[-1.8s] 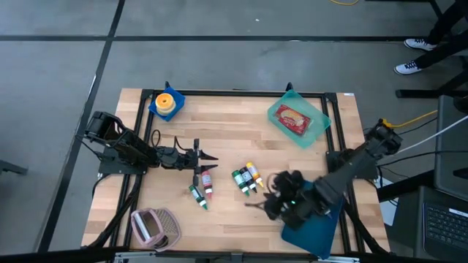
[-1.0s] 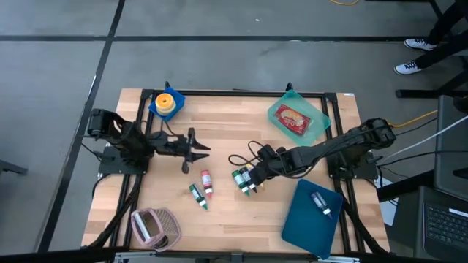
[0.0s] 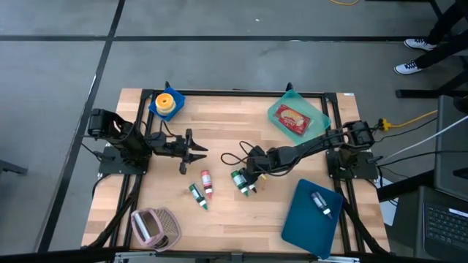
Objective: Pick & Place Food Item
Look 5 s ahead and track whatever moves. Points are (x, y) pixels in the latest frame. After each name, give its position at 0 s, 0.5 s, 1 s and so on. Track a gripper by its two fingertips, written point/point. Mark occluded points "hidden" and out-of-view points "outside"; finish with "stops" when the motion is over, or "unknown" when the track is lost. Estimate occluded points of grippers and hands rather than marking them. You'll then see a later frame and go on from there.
yellow food coloring bottle: (257, 174) (247, 176) hidden (309, 210) stops
robot's right gripper: (252, 168)/(255, 166) (245, 175)/(246, 173) (282, 208)/(285, 205) (308, 213)/(311, 212) (305, 210)/(317, 205) (292, 203)/(300, 199) (261, 185)/(267, 179) (249, 176)/(254, 171) (245, 181)/(250, 176) (246, 179)/(250, 176) (241, 177)/(244, 173)

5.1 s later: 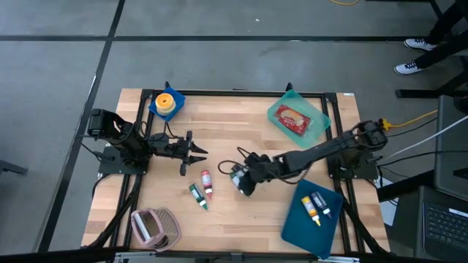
black food coloring bottle: (242, 177) (262, 206) (285, 221) (300, 220) (299, 224) (296, 227) stops
robot's right gripper: (240, 179)/(243, 176) (254, 211)/(257, 208) (284, 225)/(287, 223) (298, 222)/(302, 220) (300, 223)/(308, 219) (296, 217)/(306, 212) (272, 198)/(279, 192) (247, 185)/(254, 179) (236, 183)/(241, 177) (233, 185)/(236, 181) (229, 180)/(232, 177)

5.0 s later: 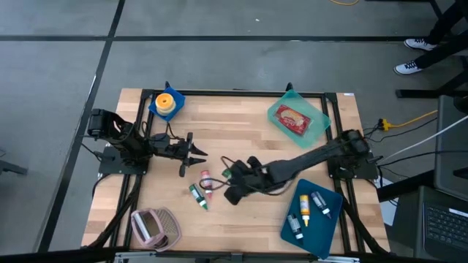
green food coloring bottle: (233, 181) (263, 210) (294, 226) (304, 230) (305, 227) (306, 224) stops
robot's left gripper: (208, 156)/(207, 161) (208, 156)/(207, 161) (208, 156)/(207, 161) (208, 156)/(207, 161) (208, 156)/(207, 161) (208, 156)/(207, 161) (208, 156)/(207, 161) (208, 157)/(207, 162) (203, 175)/(200, 179) (210, 169)/(208, 174) (212, 167)/(210, 173)
robot's right gripper: (229, 180)/(232, 177) (257, 210)/(259, 207) (292, 227)/(295, 225) (295, 229)/(298, 227) (297, 224)/(300, 223) (297, 222)/(300, 221) (301, 217)/(313, 212) (270, 194)/(280, 189) (245, 174)/(253, 168) (244, 172)/(253, 165) (225, 182)/(233, 175)

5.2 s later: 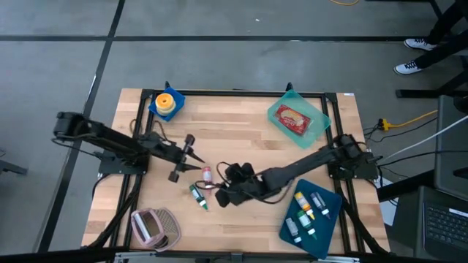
red food coloring bottle: (208, 180) (208, 180) (208, 180) (205, 180) hidden hidden hidden hidden (313, 218) stops
robot's left gripper: (206, 163)/(203, 169) (191, 159)/(189, 164) (191, 160)/(189, 165) (191, 162)/(188, 167) (191, 162)/(189, 168) (191, 163)/(189, 168) (191, 163)/(189, 168) (192, 163)/(189, 168) (192, 163)/(189, 168) (194, 166)/(192, 171) (192, 172)/(189, 178)
robot's right gripper: (217, 183)/(225, 176) (207, 179)/(214, 173) (204, 180)/(211, 176) (199, 177)/(201, 175) (226, 172)/(229, 170) (261, 180)/(264, 178) (292, 212)/(296, 211) (303, 214)/(310, 212) (297, 213)/(308, 210) (251, 205)/(259, 199) (236, 198)/(242, 191)

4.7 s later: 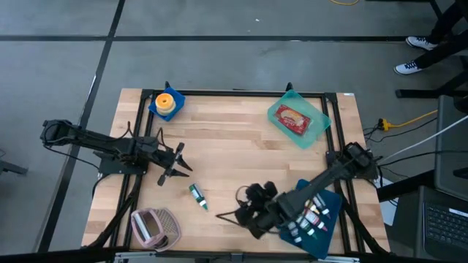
teal food coloring bottle: (198, 197) (198, 197) (198, 197) (199, 196) (201, 196) (203, 195) (210, 194) (219, 194) (220, 195) (220, 194) (229, 191)
robot's left gripper: (193, 171)/(190, 176) (191, 176)/(186, 184) (190, 179)/(185, 188) (193, 180)/(187, 190) (198, 183)/(191, 192) (200, 187)/(194, 195) (209, 189)/(206, 195) (218, 188)/(214, 194) stops
robot's right gripper: (240, 200)/(247, 194) (236, 198)/(242, 191) (235, 198)/(241, 191) (235, 198)/(241, 191) (235, 198)/(241, 191) (235, 199)/(241, 192) (231, 200)/(237, 193) (226, 203)/(231, 195) stops

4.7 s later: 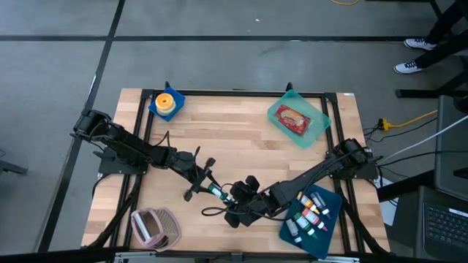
teal food coloring bottle: (220, 194) (234, 189) (248, 185) (263, 186) (277, 193) (292, 204) (306, 222) (306, 232) stops
robot's left gripper: (220, 188)/(216, 194) (220, 188)/(216, 194) (221, 179)/(216, 189) (216, 173)/(212, 183) (216, 174)/(212, 183) (215, 174)/(211, 183) (215, 175)/(211, 184) (215, 175)/(211, 184) (213, 177)/(208, 187) (174, 157)/(167, 169) (157, 170)/(148, 179)
robot's right gripper: (224, 201)/(230, 193) (226, 200)/(228, 196) (234, 194)/(238, 190) (266, 195)/(271, 193) (279, 200)/(284, 198) (291, 210)/(296, 209) (309, 229)/(314, 227) (303, 229)/(313, 224) (267, 212)/(274, 202) (266, 213)/(273, 202) (258, 219)/(265, 208)

